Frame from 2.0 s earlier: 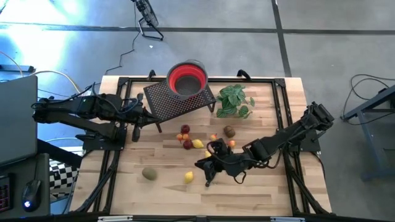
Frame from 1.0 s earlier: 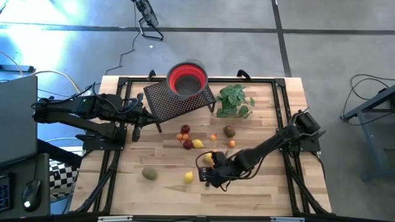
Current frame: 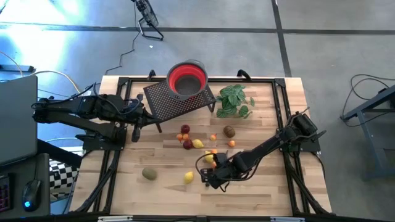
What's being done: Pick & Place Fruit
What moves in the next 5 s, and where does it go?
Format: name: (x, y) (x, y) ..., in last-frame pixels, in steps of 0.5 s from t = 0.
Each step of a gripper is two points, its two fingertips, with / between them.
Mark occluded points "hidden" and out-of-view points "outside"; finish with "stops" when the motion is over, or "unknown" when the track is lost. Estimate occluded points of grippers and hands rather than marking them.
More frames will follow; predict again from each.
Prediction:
small orange fruit: (214, 152) (214, 152) (214, 152) (214, 152) (214, 152) (214, 152) (211, 148) (205, 142) (202, 138) stops
robot's right gripper: (209, 177)/(216, 177) (209, 172)/(216, 173) (210, 175)/(218, 176) (212, 173)/(219, 174) (213, 175)/(220, 176) (215, 178)/(222, 178) stops

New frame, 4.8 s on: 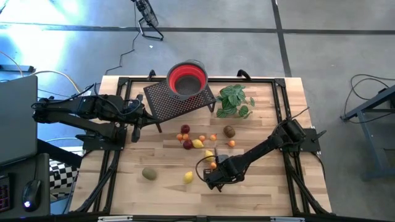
black knife: (218, 165) (218, 165) (218, 165) (218, 164) (218, 164) (218, 160) (218, 149) (218, 139) (210, 120) (208, 102) (210, 83)
robot's left gripper: (160, 121)/(160, 121) (160, 121)/(160, 121) (160, 121)/(160, 121) (160, 121)/(160, 121) (160, 121)/(160, 121) (161, 119)/(161, 119) (163, 117)/(163, 117) (163, 113)/(163, 113) (165, 114)/(165, 114) (166, 114)/(166, 114) (177, 105)/(177, 107)
robot's right gripper: (217, 177)/(221, 177) (217, 177)/(220, 177) (216, 176)/(219, 176) (217, 178)/(220, 178) (217, 177)/(220, 177) (220, 175)/(223, 175) (220, 169)/(223, 169) (217, 148)/(219, 148) (204, 129)/(206, 129) (206, 114)/(209, 113) (207, 96)/(210, 95)

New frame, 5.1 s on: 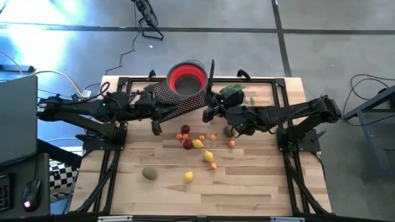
black knife: (210, 81) (209, 89) (207, 95) (207, 96) (207, 96) (207, 97) (206, 97) stops
robot's left gripper: (179, 103)/(179, 106) (188, 98)/(190, 105) (200, 97)/(201, 104) (200, 86)/(202, 93) (202, 86)/(203, 93) (202, 86)/(203, 93) (204, 89)/(205, 95) (204, 90)/(205, 95) stops
robot's right gripper: (208, 94)/(211, 92) (208, 98)/(210, 97) (207, 101)/(210, 98) (208, 101)/(211, 99) (209, 101)/(212, 98) (210, 101)/(212, 99) (206, 104)/(208, 102) (206, 103)/(209, 101) (207, 103)/(209, 101) (205, 104)/(208, 102) (202, 108)/(209, 101)

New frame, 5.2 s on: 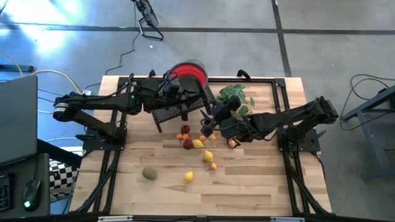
black knife: (204, 96) (202, 88) (188, 86) (175, 83) (165, 83) (161, 87) (158, 90) (159, 93) stops
robot's left gripper: (204, 92)/(204, 92) (202, 83)/(202, 83) (185, 83)/(185, 83) (168, 77)/(168, 77) (166, 79)/(166, 79) (163, 86)/(163, 86) (156, 83)/(156, 83) (160, 85)/(160, 85) (159, 90)/(159, 90) stops
robot's right gripper: (202, 109)/(210, 101) (222, 104)/(232, 95) (234, 100)/(244, 91) (235, 96)/(244, 87) (236, 96)/(239, 92) (237, 94)/(238, 93) (236, 94)/(237, 92) stops

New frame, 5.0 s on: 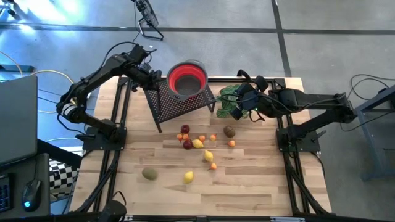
robot's left gripper: (159, 89)/(159, 89) (162, 90)/(162, 90) (160, 89)/(161, 89) (159, 88)/(162, 87) (159, 80)/(162, 79) (163, 75)/(164, 75) (170, 80)/(170, 80) (182, 83)/(182, 83) (186, 99)/(186, 99) (179, 118)/(179, 118) (165, 141)/(165, 141)
robot's right gripper: (234, 93)/(235, 91) (234, 93)/(235, 91) (234, 93)/(235, 91) (234, 93)/(235, 91) (234, 93)/(235, 91) (234, 93)/(235, 91) (234, 93)/(235, 91) (234, 93)/(235, 91) (233, 94)/(235, 92) (232, 95)/(233, 93) (230, 100)/(230, 98)

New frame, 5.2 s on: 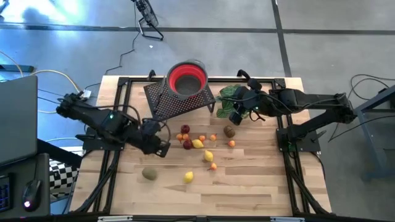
olive-green oval fruit: (149, 174) (149, 174) hidden hidden hidden hidden hidden (168, 160) (177, 162) hidden hidden
robot's left gripper: (161, 148)/(161, 148) (148, 162)/(149, 162) (144, 170)/(144, 170) (137, 176)/(137, 176) (139, 181)/(139, 181) (145, 180)/(145, 180) (149, 170)/(149, 170) (154, 167)/(154, 167) (166, 160)/(167, 160) (178, 159)/(183, 166) (177, 158)/(181, 165)

